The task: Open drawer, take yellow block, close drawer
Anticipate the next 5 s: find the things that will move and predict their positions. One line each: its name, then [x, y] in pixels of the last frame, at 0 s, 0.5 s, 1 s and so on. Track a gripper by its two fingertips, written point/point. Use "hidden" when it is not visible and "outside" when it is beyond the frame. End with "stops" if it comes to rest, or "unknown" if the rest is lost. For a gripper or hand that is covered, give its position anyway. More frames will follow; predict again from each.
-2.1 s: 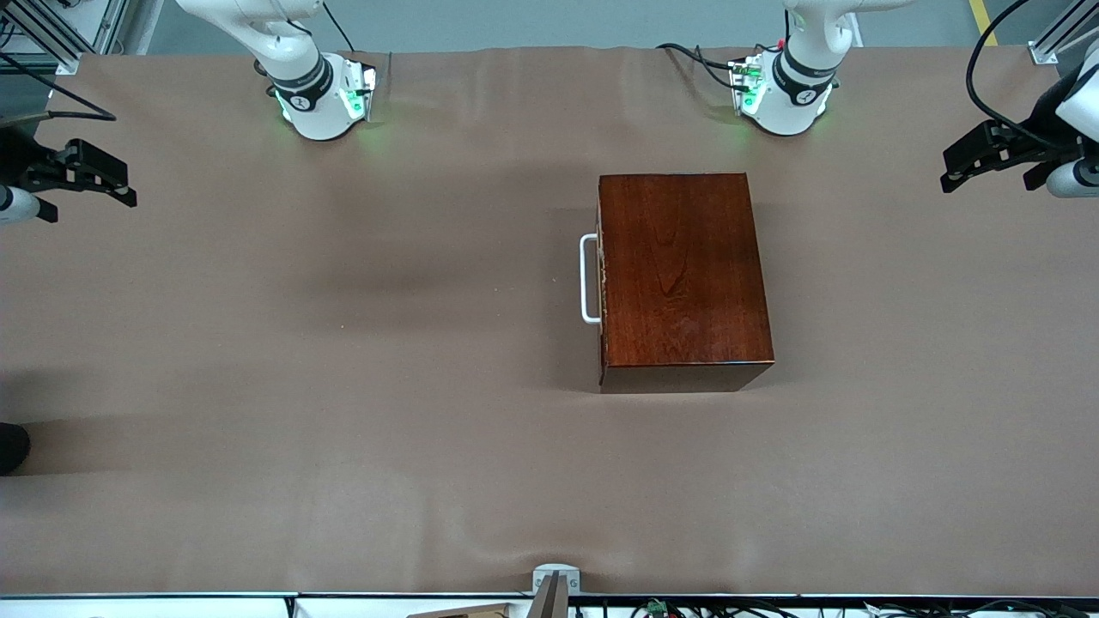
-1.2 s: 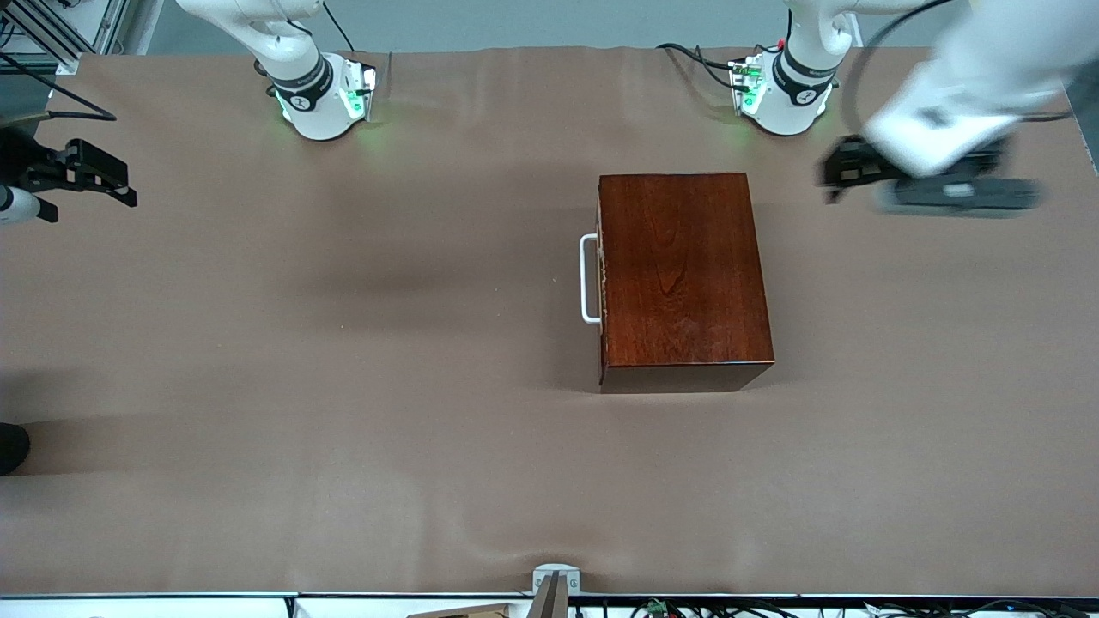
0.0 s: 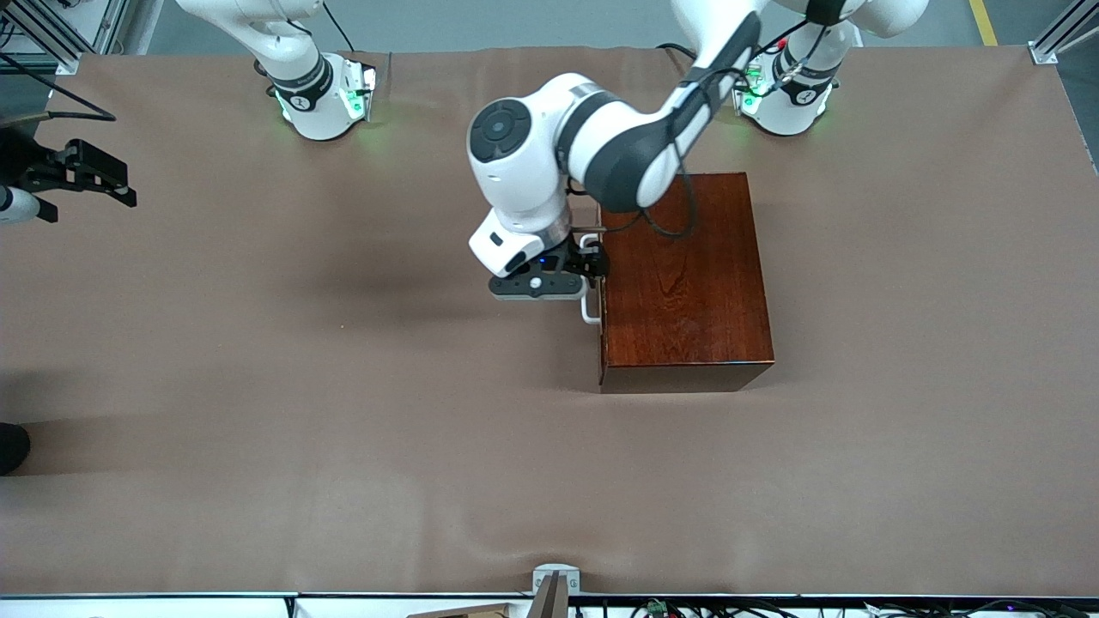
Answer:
wooden drawer with white handle: [663, 280] [663, 280] [663, 280] [663, 280] [662, 280] [653, 280] [639, 280] [624, 280] [609, 280] [591, 280] [587, 280]
yellow block: hidden hidden hidden hidden hidden hidden [604, 259] [593, 260] [578, 261] [557, 261] [553, 261]
robot's left gripper: [537, 284]/[591, 284] [535, 294]/[584, 290] [535, 296]/[581, 287] [541, 292]/[586, 282] [544, 289]/[588, 279] [533, 296]/[578, 285] [517, 299]/[562, 284] [495, 299]/[541, 285] [481, 303]/[526, 287] [463, 301]/[509, 286] [468, 300]/[515, 281]

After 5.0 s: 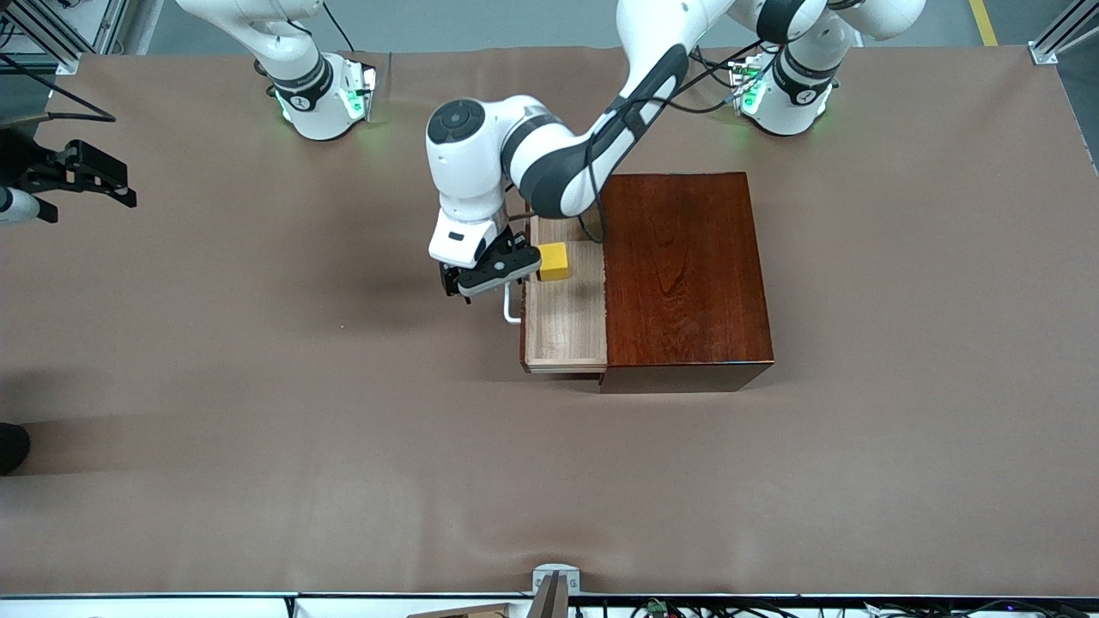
robot's left gripper: [468, 299]/[515, 281] [473, 294]/[527, 272] [681, 276]/[748, 246] [876, 257]/[955, 232] [1024, 232]/outside [1008, 222]/[1096, 209] [969, 216]/[1052, 206] [970, 217]/[1053, 207] [971, 220]/[1053, 210] [961, 232]/[1041, 223] [957, 239]/[1036, 231]
robot's right gripper: [60, 215]/[132, 201] [59, 217]/[132, 203] [71, 227]/[142, 212] [103, 241]/[174, 230] [163, 237]/[227, 240] [191, 246]/[250, 252] [246, 246]/[301, 263] [347, 231]/[397, 259] [421, 219]/[462, 257] [470, 222]/[502, 264] [529, 219]/[552, 264]

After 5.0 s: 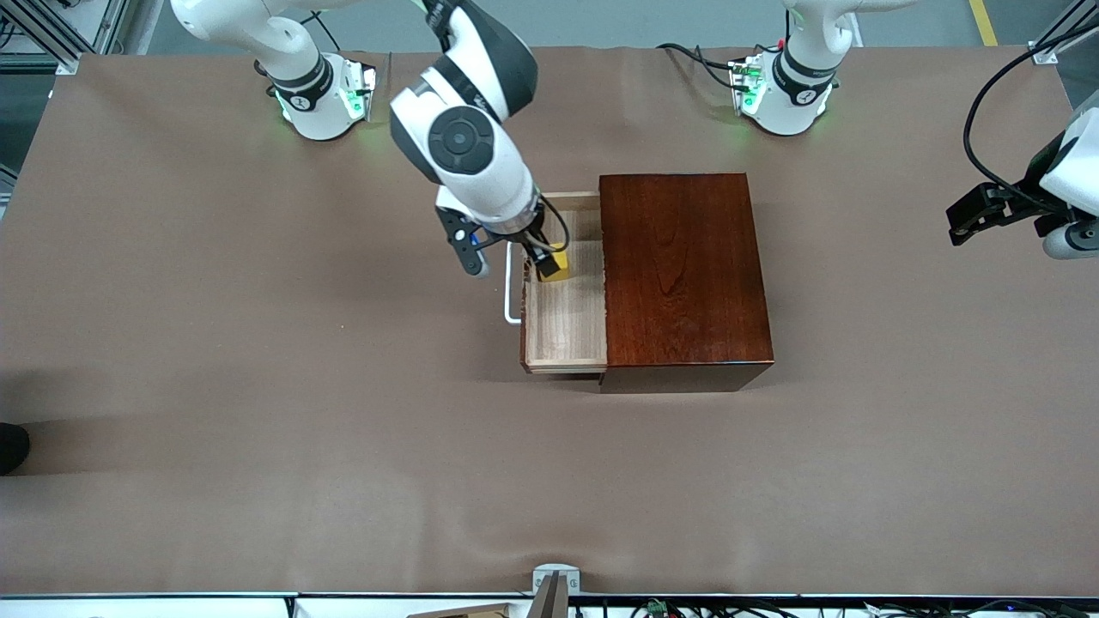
yellow block: [553, 261] [553, 261] [553, 264] [553, 266] [552, 269] [532, 275] [496, 290] [441, 315] [384, 326] [336, 331] [307, 332]
robot's left gripper: [957, 239]/[1036, 231] [956, 242]/[1035, 234] [954, 242]/[1034, 234] [951, 242]/[1030, 235] [951, 242]/[1031, 235] [949, 242]/[1029, 235] [905, 237]/[978, 235] [754, 242]/[821, 235] [595, 252]/[654, 236] [490, 255]/[540, 231] [434, 281]/[471, 255]
robot's right gripper: [525, 219]/[549, 263] [548, 239]/[568, 282] [550, 235]/[567, 278] [549, 240]/[563, 275] [558, 251]/[568, 277] [543, 261]/[553, 289] [492, 274]/[505, 303] [427, 306]/[443, 333] [374, 314]/[396, 335] [319, 319]/[343, 335] [288, 322]/[314, 334]

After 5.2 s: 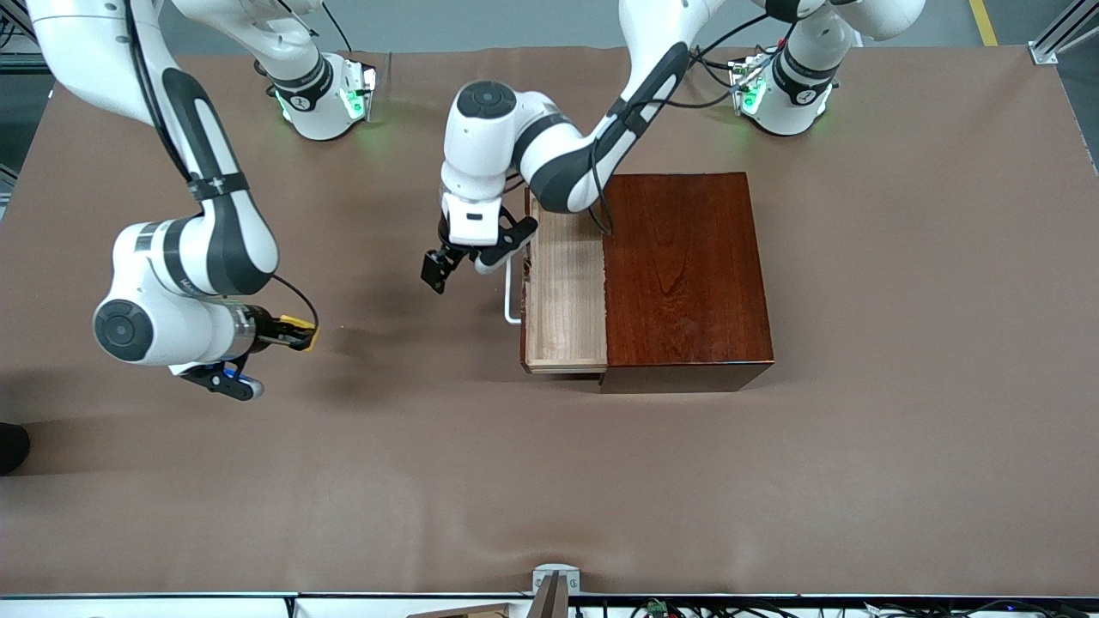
wooden drawer with white handle: [587, 280] [589, 280] [598, 280] [632, 280] [658, 280] stops
yellow block: [297, 333] [262, 337] [259, 326] stops
robot's left gripper: [438, 291]/[472, 263] [466, 305]/[491, 271] [488, 312]/[509, 275] [532, 315]/[545, 273] [564, 317]/[569, 272] [573, 318]/[577, 273] [595, 330]/[611, 279] [760, 326]/[794, 273] [877, 275]/[934, 234] [956, 216]/[1036, 199] [951, 166]/[1034, 162]
robot's right gripper: [280, 324]/[306, 333] [242, 328]/[266, 331] [242, 320]/[267, 321] [238, 315]/[275, 317] [226, 312]/[268, 315] [223, 307]/[270, 306] [182, 291]/[236, 287] [160, 267]/[217, 261] [130, 238]/[192, 231] [109, 208]/[175, 201] [93, 206]/[161, 199]

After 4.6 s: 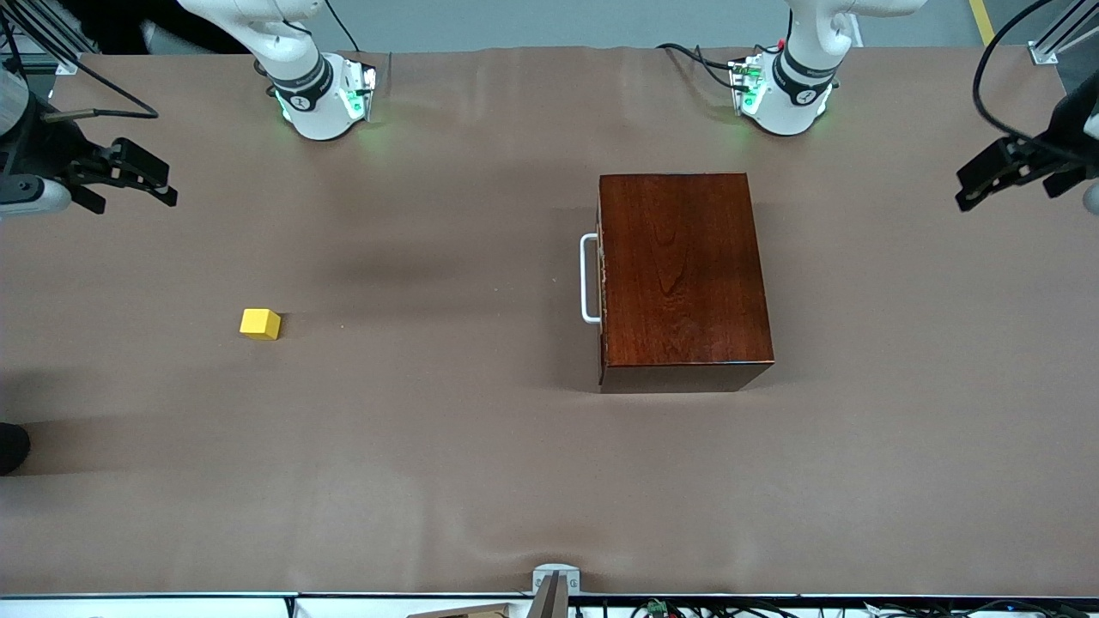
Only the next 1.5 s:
robot's left gripper: [964, 204]/[1045, 191] [943, 160]/[1025, 156] stops
robot's right gripper: [106, 207]/[173, 200] [92, 206]/[160, 199] [77, 204]/[148, 196] [63, 207]/[134, 201]

